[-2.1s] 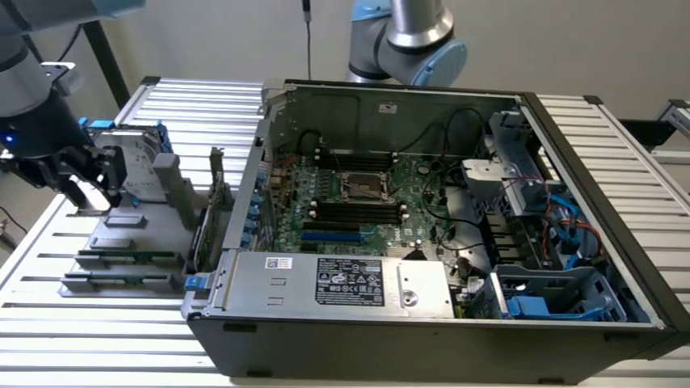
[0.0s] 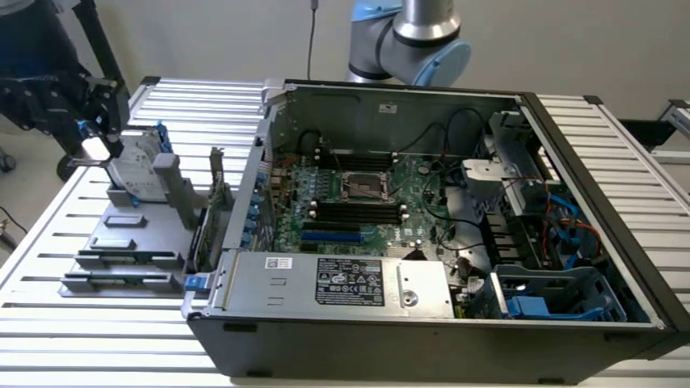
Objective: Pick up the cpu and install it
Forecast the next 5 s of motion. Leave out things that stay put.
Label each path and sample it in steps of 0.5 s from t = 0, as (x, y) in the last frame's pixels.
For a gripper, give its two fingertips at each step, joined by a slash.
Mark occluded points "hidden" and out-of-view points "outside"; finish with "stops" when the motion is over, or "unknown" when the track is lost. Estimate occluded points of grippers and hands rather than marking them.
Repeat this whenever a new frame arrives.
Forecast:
square silver CPU: (96, 150) (109, 143) (123, 135) (136, 128) (153, 125) (173, 124) (193, 123) (213, 122) (233, 122) (253, 121) (274, 121)
gripper: (119, 154)/(82, 154) (130, 140)/(92, 139) (144, 131)/(105, 130) (162, 128)/(123, 127) (181, 127)/(142, 126) (200, 126)/(161, 125) (220, 125)/(181, 124) (239, 124)/(200, 123) (258, 124)/(219, 123) (278, 124)/(239, 123) (297, 124)/(259, 123)

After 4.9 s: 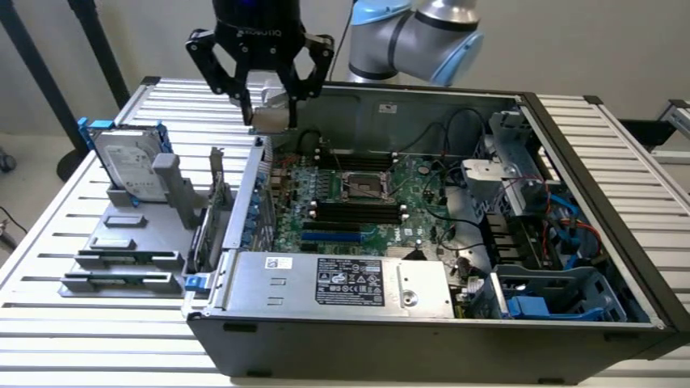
square silver CPU: (270, 121) (290, 121) (309, 122) (324, 120) (335, 119) (343, 118) (351, 117) (359, 116) (365, 117) (365, 120) (366, 124)
gripper: (293, 124)/(255, 123) (312, 125)/(275, 124) (330, 126)/(293, 125) (343, 125)/(309, 124) (355, 123)/(321, 122) (365, 121)/(333, 120) (374, 119)/(343, 118) (377, 119)/(347, 118) (380, 123)/(351, 122) (382, 126)/(353, 125) (382, 131)/(354, 130)

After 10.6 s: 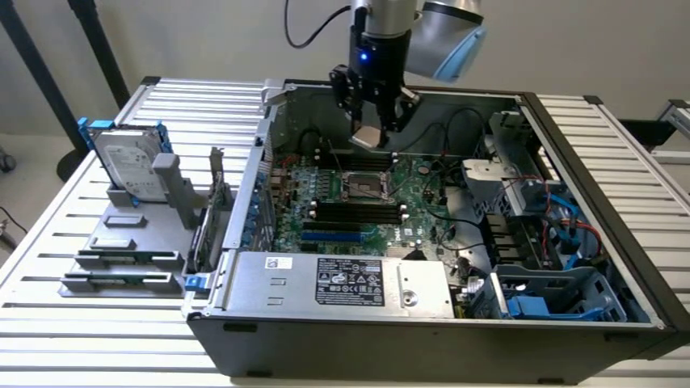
square silver CPU: (367, 138) (367, 139) (367, 141) (367, 142) (367, 144) (367, 145) (367, 147) (367, 148) stops
gripper: (381, 146)/(357, 136) (381, 148)/(359, 137) (380, 150)/(360, 137) (380, 152)/(361, 138) (379, 154)/(362, 139) (378, 156)/(363, 140) (377, 158)/(364, 141) (376, 159)/(366, 143) (375, 161)/(367, 144) stops

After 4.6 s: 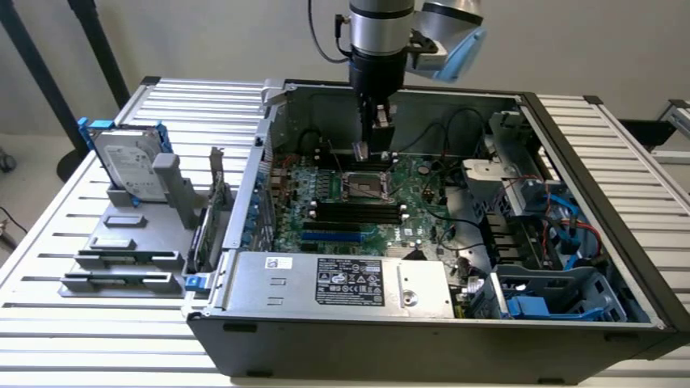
square silver CPU: (367, 151) (367, 154) (367, 157) (365, 161) (364, 164) (364, 168) (364, 168) (364, 169) (364, 172) (364, 175) (364, 178)
gripper: (374, 163)/(368, 146) (372, 166)/(369, 148) (371, 170)/(370, 152) (368, 174)/(367, 157) (367, 178)/(367, 160) (367, 180)/(366, 163) (367, 181)/(366, 164) (367, 182)/(366, 164) (367, 185)/(365, 167) (366, 188)/(365, 170) (366, 191)/(365, 172)

